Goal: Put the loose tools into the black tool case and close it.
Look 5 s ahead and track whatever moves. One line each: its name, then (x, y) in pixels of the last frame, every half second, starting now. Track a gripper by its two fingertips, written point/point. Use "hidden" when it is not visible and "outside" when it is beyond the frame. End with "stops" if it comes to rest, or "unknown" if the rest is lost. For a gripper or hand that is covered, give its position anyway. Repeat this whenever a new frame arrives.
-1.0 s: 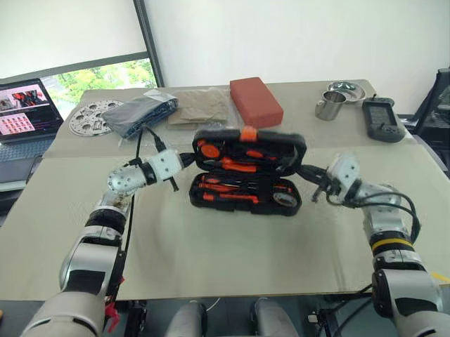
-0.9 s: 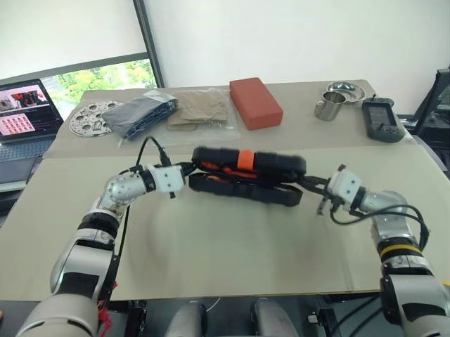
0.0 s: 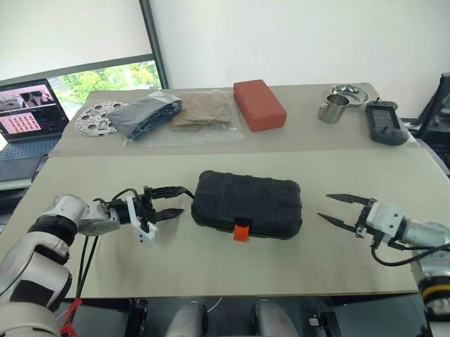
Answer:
black tool case with orange latch: (247, 204) (247, 204) (240, 185) (243, 183) (245, 180) (243, 179) (236, 178) (234, 176) (233, 176) (232, 176) (229, 174)
left gripper: (187, 189)/(184, 210) (153, 131)/(180, 148) (227, 151)/(236, 176) (232, 154)/(241, 179) (237, 157)/(245, 183) (238, 159)/(246, 185) (238, 159)/(246, 185) (243, 163)/(249, 189) (241, 163)/(248, 190) (240, 162)/(247, 188) (221, 151)/(235, 173)
right gripper: (326, 195)/(317, 213) (296, 252)/(294, 274) (279, 200)/(271, 216) (275, 197)/(264, 210) (270, 194)/(257, 205) (264, 192)/(253, 200) (259, 189)/(247, 197) (257, 186)/(246, 195) (266, 188)/(253, 198) (257, 191)/(254, 194) (249, 190)/(246, 194)

